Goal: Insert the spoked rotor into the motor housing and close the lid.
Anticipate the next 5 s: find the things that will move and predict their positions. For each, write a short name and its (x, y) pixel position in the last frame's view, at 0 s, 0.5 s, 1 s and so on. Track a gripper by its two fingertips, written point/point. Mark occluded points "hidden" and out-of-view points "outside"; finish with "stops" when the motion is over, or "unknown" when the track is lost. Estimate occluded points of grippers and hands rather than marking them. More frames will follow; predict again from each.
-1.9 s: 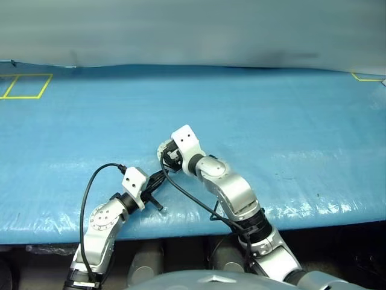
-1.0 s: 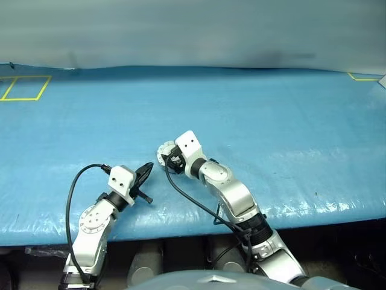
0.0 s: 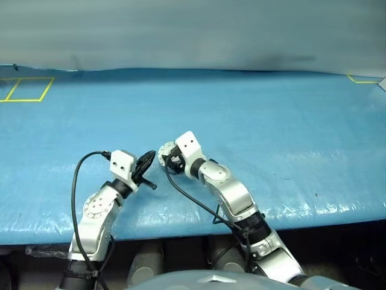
round silver lid: (172, 155) (172, 156) (171, 156) (172, 156) (172, 156) (173, 156) (177, 159) stops
left gripper: (154, 150)/(156, 152) (162, 145)/(163, 147) (163, 145)/(163, 147) (161, 147)/(162, 149) (162, 147)/(163, 149) (165, 148)/(165, 150) (168, 151)/(169, 152) stops
right gripper: (162, 155)/(176, 149) (161, 156)/(176, 149) (161, 156)/(176, 150) (162, 156)/(177, 150) (162, 156)/(177, 150) (162, 156)/(177, 150) (170, 162)/(189, 151) (180, 173)/(198, 164) (187, 174)/(200, 174) (186, 169)/(195, 172) (185, 164)/(191, 170)

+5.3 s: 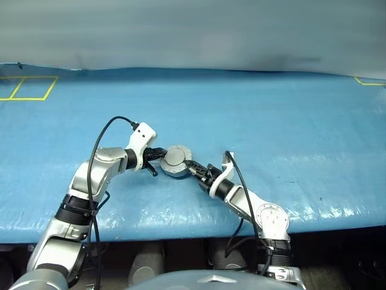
round silver lid: (176, 159) (174, 159) (178, 149) (180, 136) (171, 137) (162, 142) (158, 144) (149, 131) (137, 114) (133, 114) (130, 118)
silver motor housing: (176, 163) (175, 163) (178, 152) (180, 138) (171, 140) (162, 146) (159, 147) (149, 134) (137, 117) (133, 117) (131, 122)
left gripper: (167, 151)/(167, 153) (167, 147)/(167, 149) (163, 150)/(163, 153) (154, 149)/(155, 157) (152, 145)/(155, 158) (153, 143)/(157, 157) (154, 142)/(156, 155) (146, 127)/(147, 140) (134, 108)/(136, 120) (131, 108)/(132, 122) (132, 123)/(128, 140)
right gripper: (184, 161)/(188, 169) (182, 162)/(186, 171) (186, 152)/(188, 161) (188, 139)/(190, 148) (180, 141)/(183, 150) (173, 146)/(177, 155) (171, 147)/(175, 157) (176, 163)/(188, 164) (189, 171)/(210, 161) (193, 173)/(216, 162) (189, 171)/(211, 160)

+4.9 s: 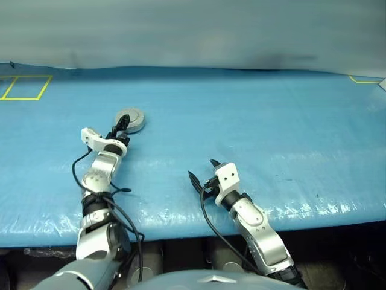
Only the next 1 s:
left gripper: (128, 115)/(127, 130) (135, 145)/(136, 160) (122, 156)/(147, 161)
right gripper: (188, 171)/(210, 159) (196, 168)/(218, 159) (209, 163)/(232, 156)

